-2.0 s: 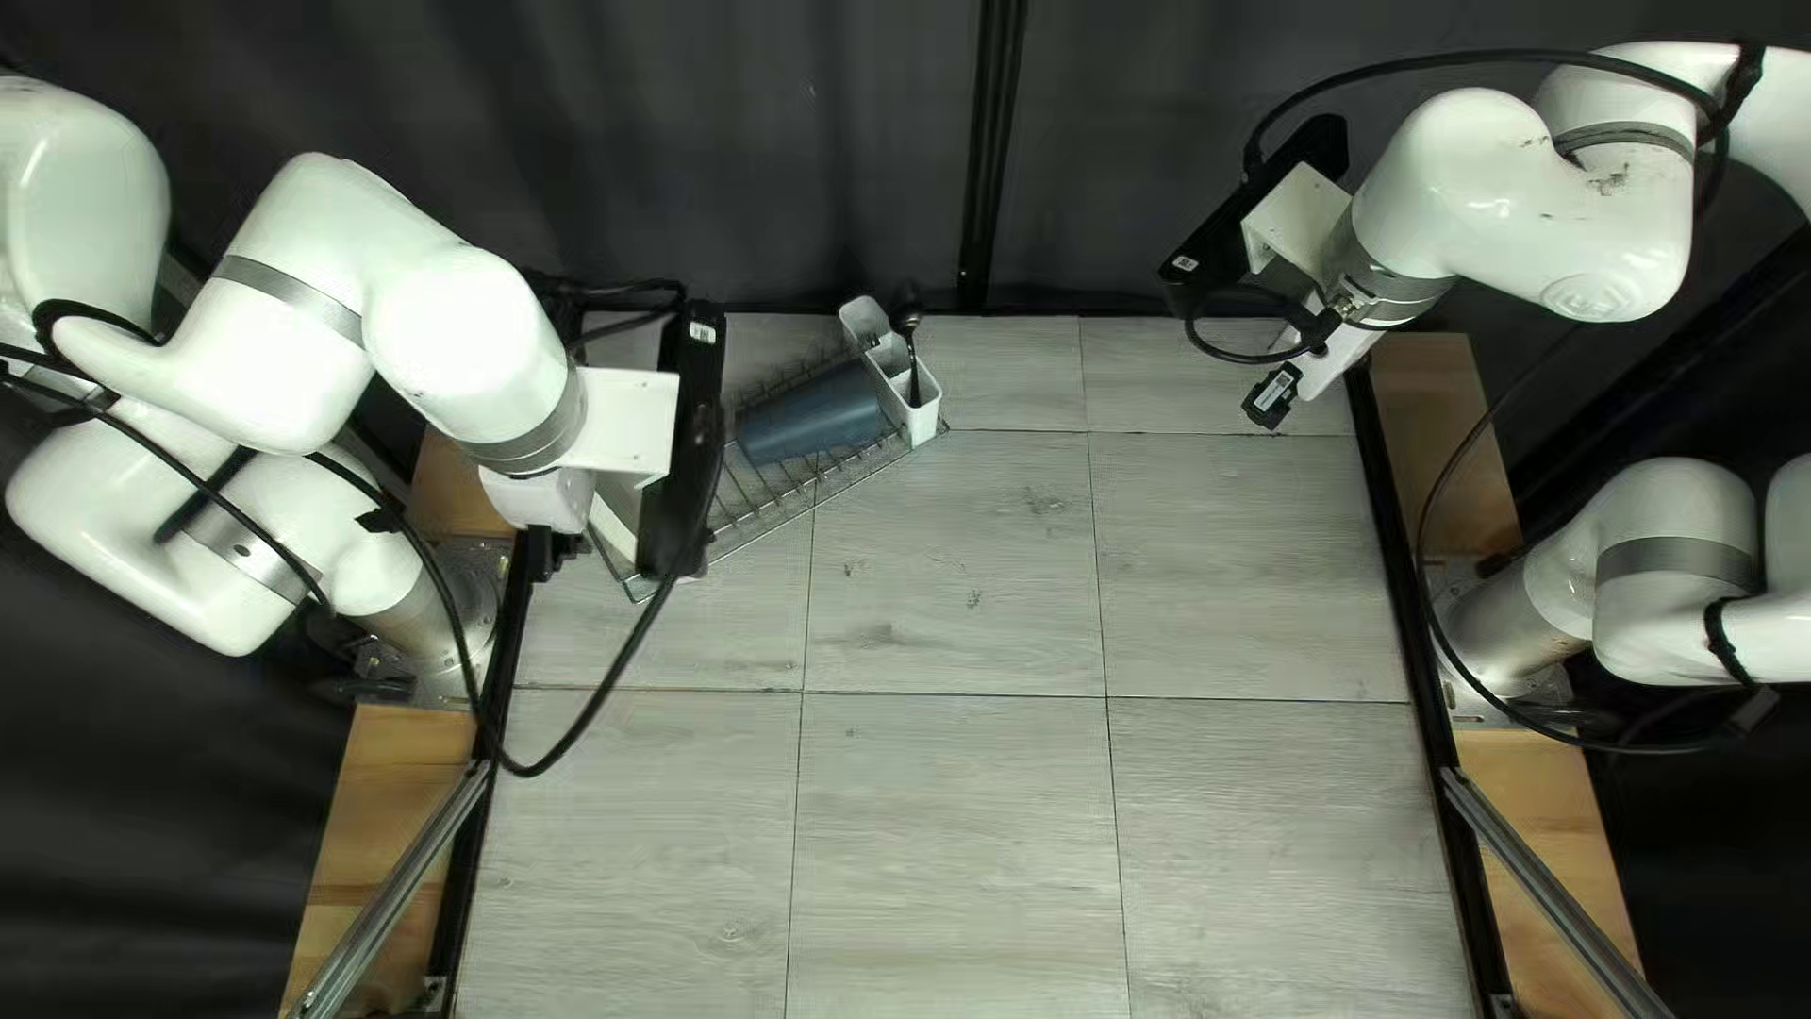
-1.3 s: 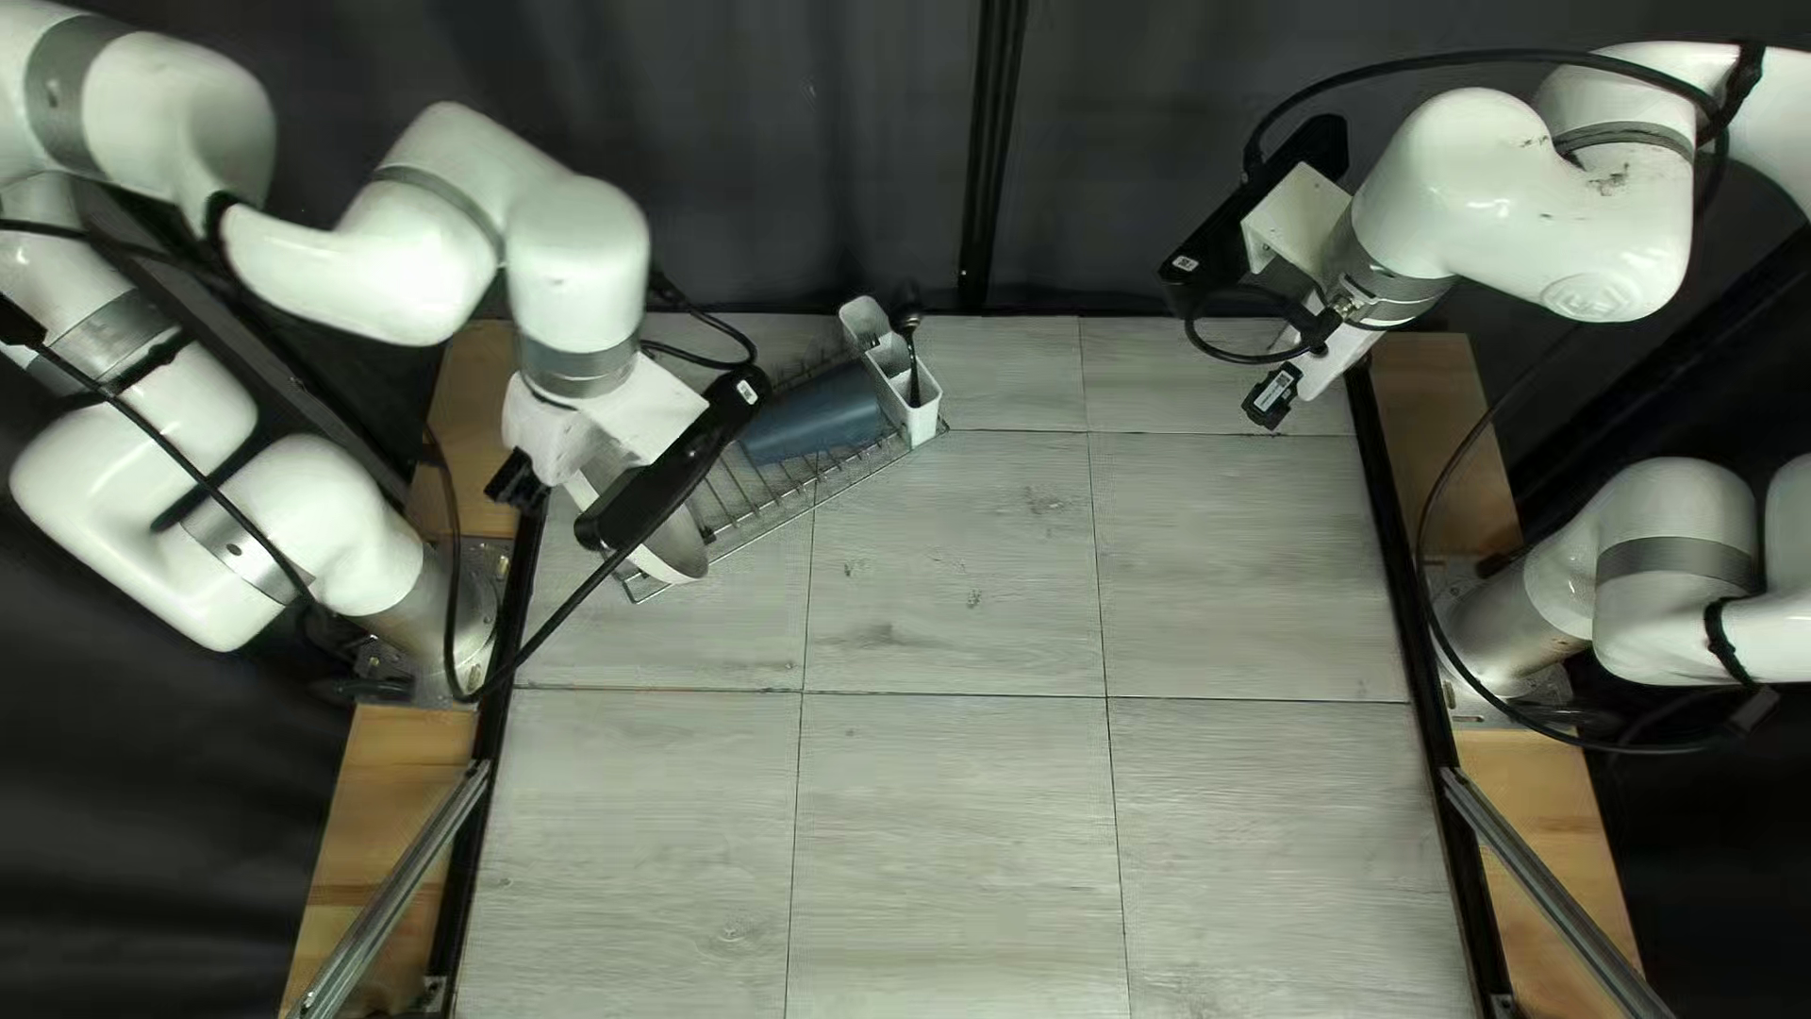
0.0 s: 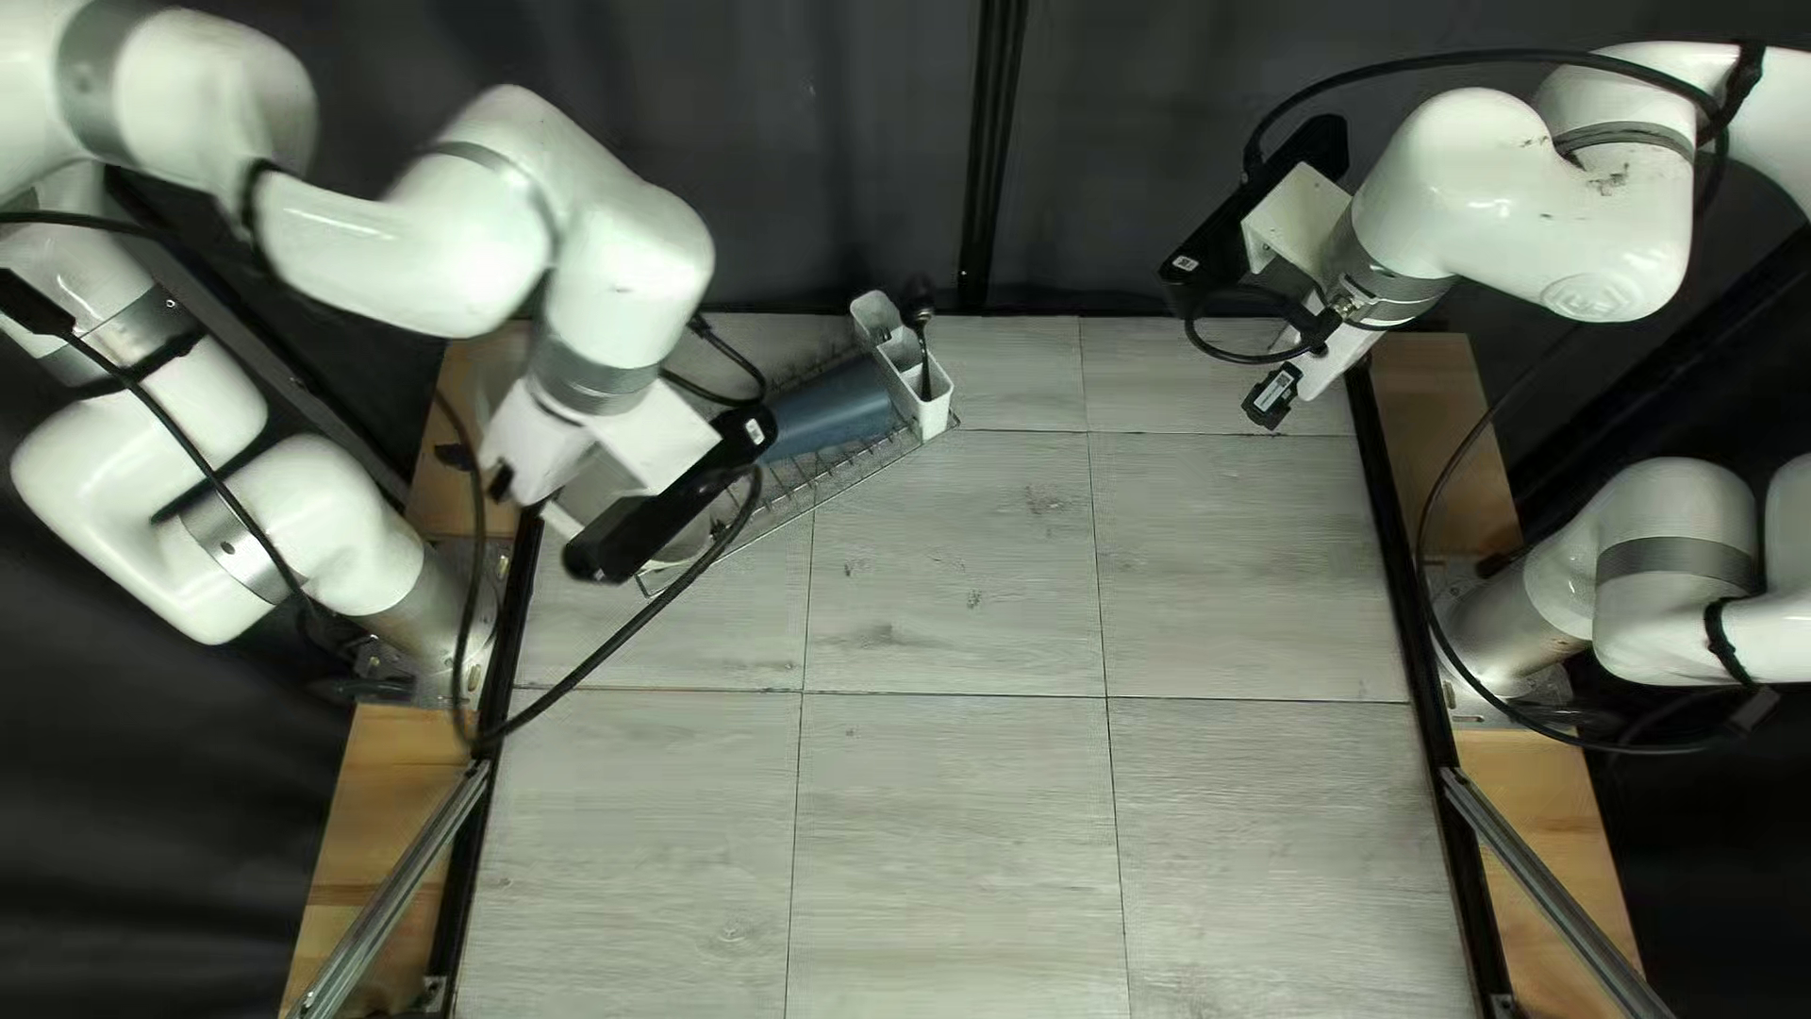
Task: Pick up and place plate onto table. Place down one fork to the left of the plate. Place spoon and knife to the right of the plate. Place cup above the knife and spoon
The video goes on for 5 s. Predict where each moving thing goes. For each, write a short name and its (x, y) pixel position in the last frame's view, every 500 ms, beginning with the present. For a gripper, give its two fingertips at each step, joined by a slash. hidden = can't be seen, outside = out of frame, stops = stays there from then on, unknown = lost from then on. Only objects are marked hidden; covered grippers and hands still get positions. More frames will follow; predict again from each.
beige plate: (606, 459) (584, 444) (715, 542) (879, 663) (932, 689) (985, 715) (1006, 737) stops
robot's left gripper: (530, 492)/(530, 492) (479, 550)/(479, 550) (709, 727)/(709, 727) (828, 798)/(828, 798) (881, 825)/(881, 825) (917, 830)/(917, 830) (931, 844)/(931, 844) (944, 796)/(882, 872) (864, 672)/(806, 763) (744, 488)/(680, 586) (615, 406)/(567, 521)

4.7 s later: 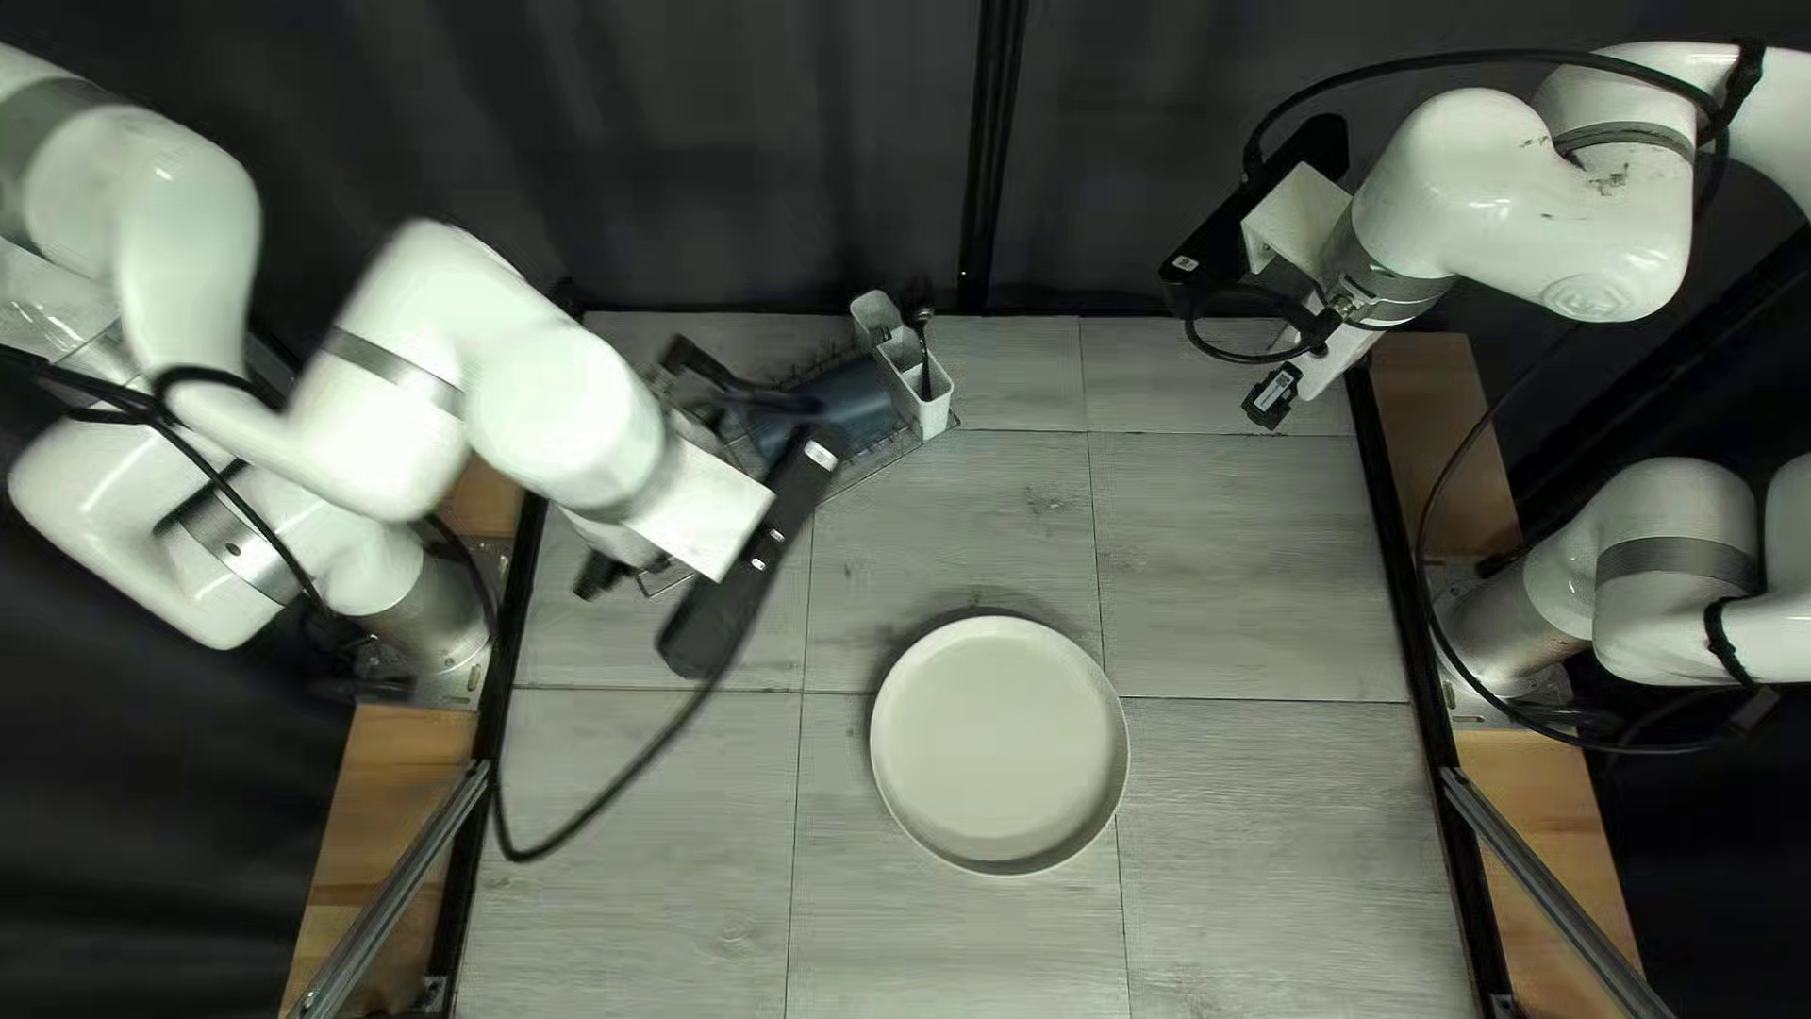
robot's left gripper: (706, 460)/(641, 559) (561, 380)/(522, 500) (520, 363)/(484, 487) stops
robot's right gripper: (1261, 408)/(1332, 333) (1261, 408)/(1332, 333) (1261, 408)/(1332, 333) (1213, 401)/(1297, 338) (1112, 378)/(1210, 341) (1012, 342)/(1108, 314) (915, 358)/(1008, 334) (872, 383)/(961, 352) (867, 375)/(956, 342) (870, 378)/(959, 345) (874, 364)/(961, 325)

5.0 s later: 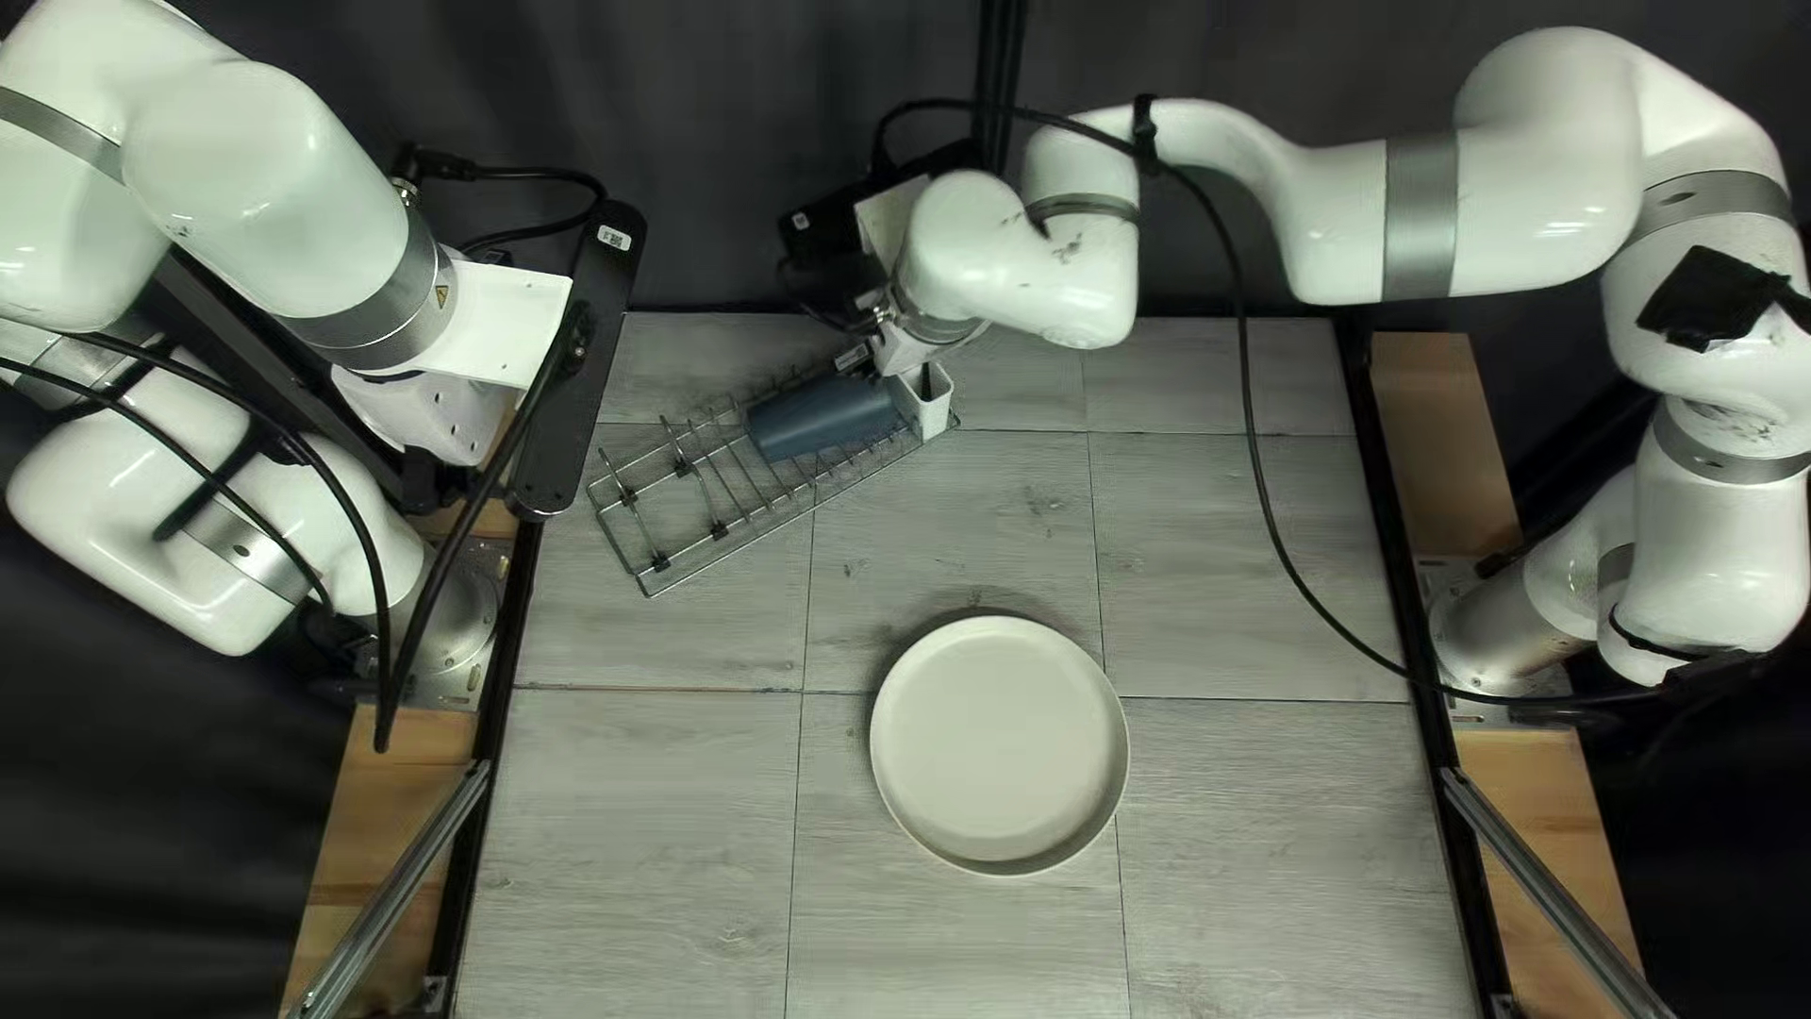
black knife: hidden hidden hidden hidden (925, 328) hidden (1133, 366) (1176, 471) (1225, 545) (1248, 655) (1222, 736)
robot's right gripper: (871, 367)/(957, 328) (851, 382)/(937, 344) (907, 372)/(907, 372) (918, 358)/(918, 358) (986, 293)/(986, 293) (1099, 293)/(1099, 293) (1137, 336)/(1137, 336) (1200, 434)/(1200, 434) (1223, 447)/(1223, 447) (1269, 590)/(1269, 590) (1247, 662)/(1247, 662)

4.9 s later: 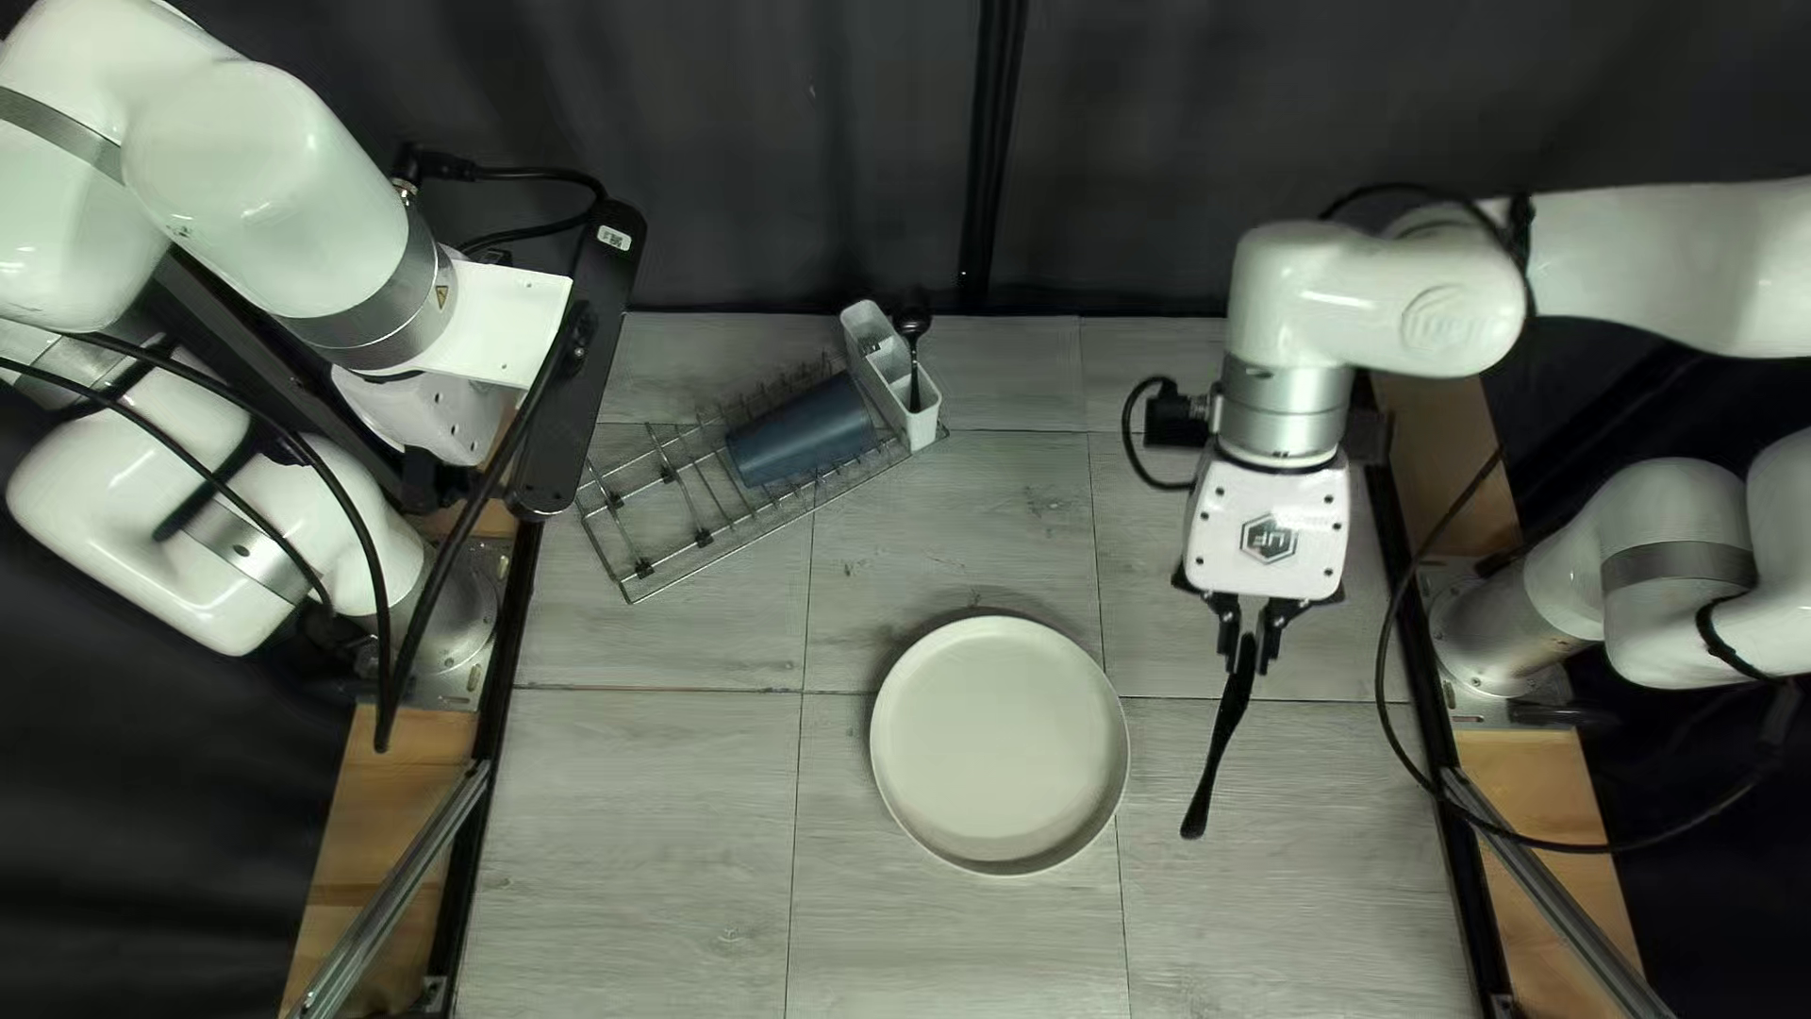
black knife: (1222, 730) (1219, 764) (1210, 768) (1202, 770) stops
robot's right gripper: (1249, 653)/(1249, 653) (1233, 693)/(1233, 693) (1216, 685)/(1216, 685) (1193, 665)/(1193, 665) (1142, 639)/(1239, 635) (1136, 596)/(1241, 595) (1124, 585)/(1229, 573) (1117, 554)/(1211, 506) (1099, 466)/(1144, 383) (1093, 441)/(1120, 352) (1056, 352)/(1054, 268)

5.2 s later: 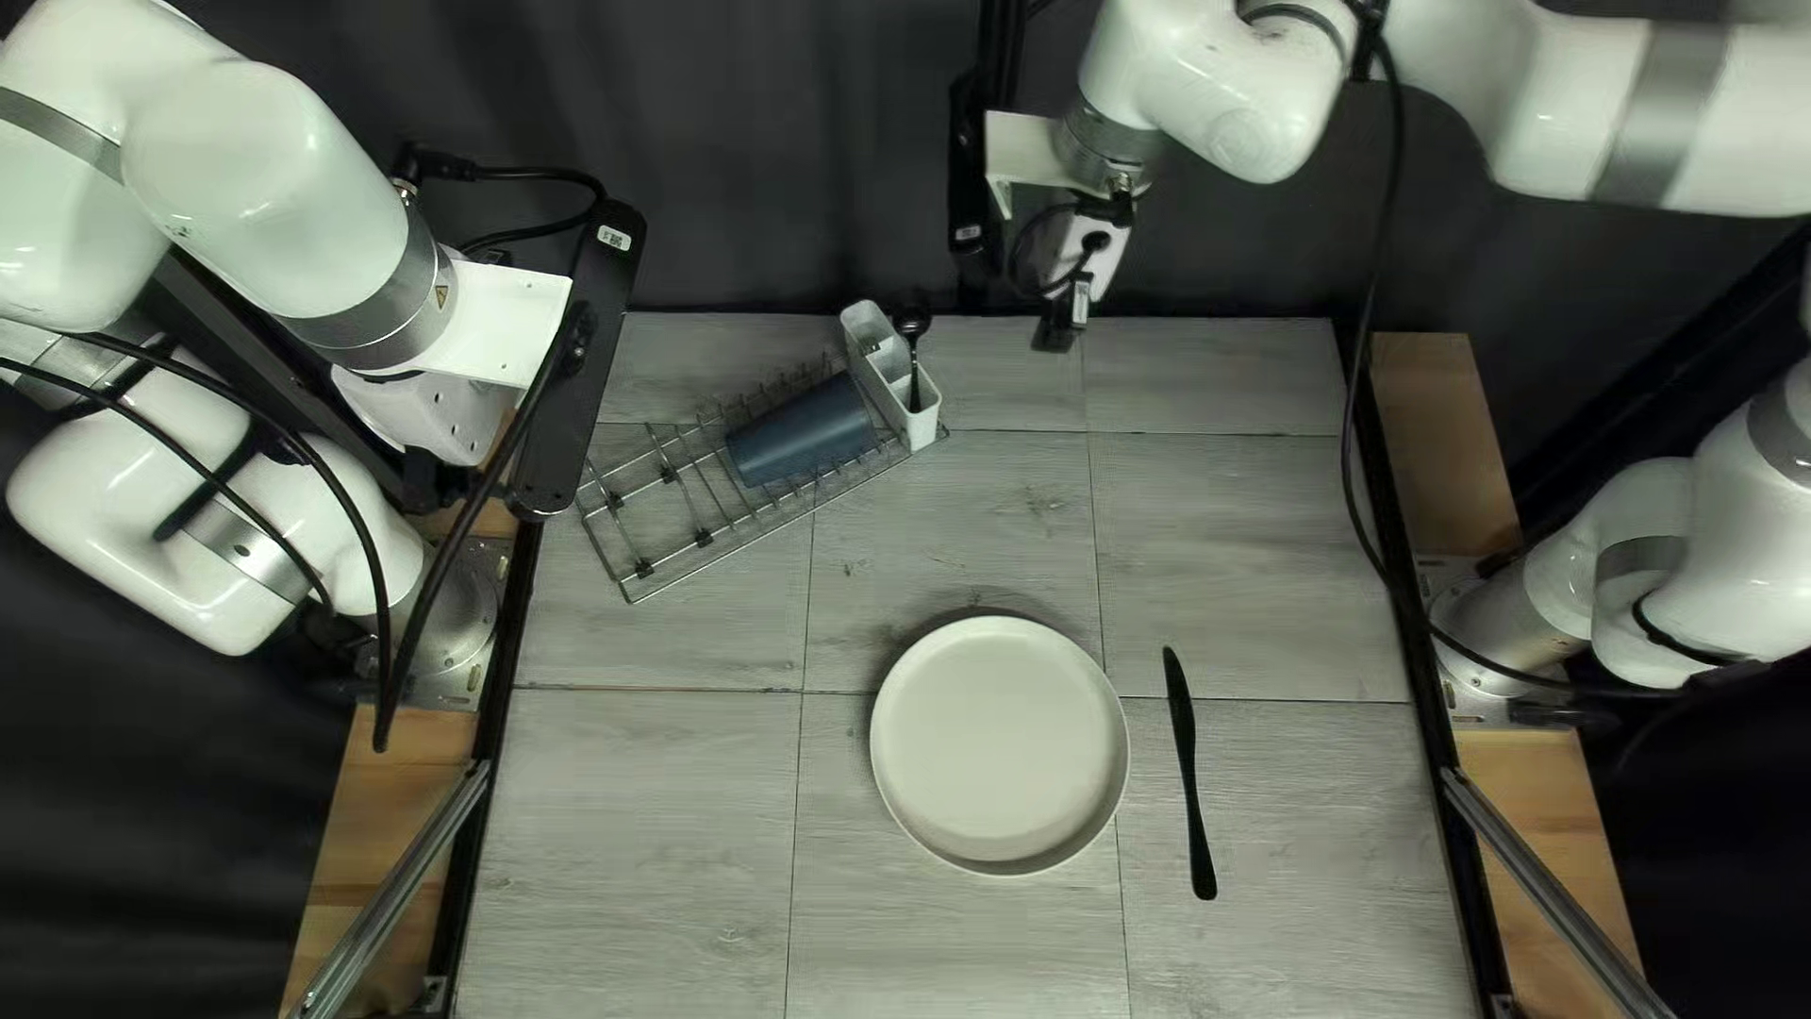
black spoon: (914, 362) (914, 362) (914, 362) (918, 353) (983, 366) (1061, 384) (1144, 446) (1228, 621) (1276, 783) (1273, 805) (1271, 827)
robot's right gripper: (1051, 342)/(1045, 259) (959, 304)/(945, 234) (916, 301)/(916, 301) (912, 299)/(912, 299) (981, 211)/(981, 211) (1122, 272)/(1122, 272) (1133, 294)/(1133, 294) (1248, 524)/(1248, 524) (1273, 667)/(1273, 667) (1276, 716)/(1276, 716) (1260, 745)/(1260, 745)

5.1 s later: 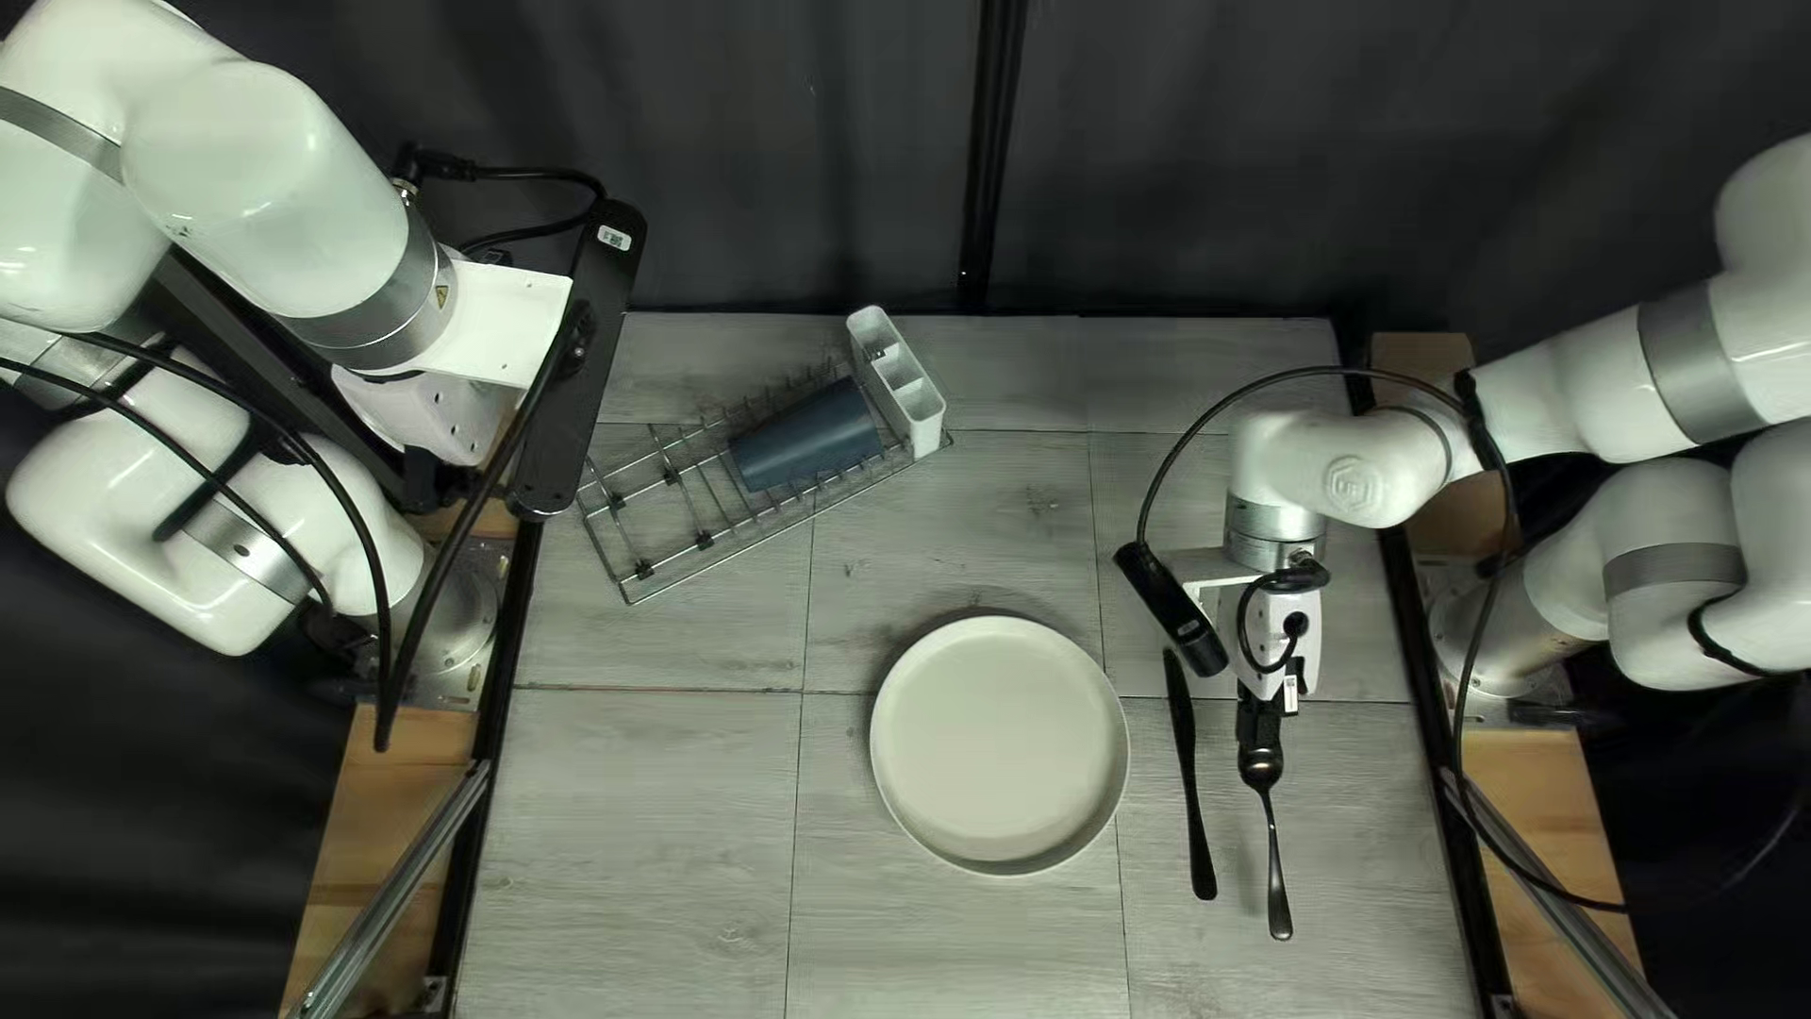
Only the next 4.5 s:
black spoon: (1271, 832) (1260, 810) (1248, 781) stops
robot's left gripper: (520, 363)/(484, 487) (520, 363)/(484, 487) (520, 363)/(484, 487) (520, 363)/(484, 487) (520, 363)/(484, 487) (520, 363)/(484, 487) (520, 363)/(484, 487) (558, 365)/(526, 481) (671, 325)/(667, 421) (748, 337)/(766, 420)
robot's right gripper: (1259, 738)/(1259, 738) (1255, 720)/(1255, 720) (1270, 712)/(1230, 661) (1273, 645)/(1236, 589) (1296, 610)/(1267, 527) (1336, 572)/(1313, 471) stops

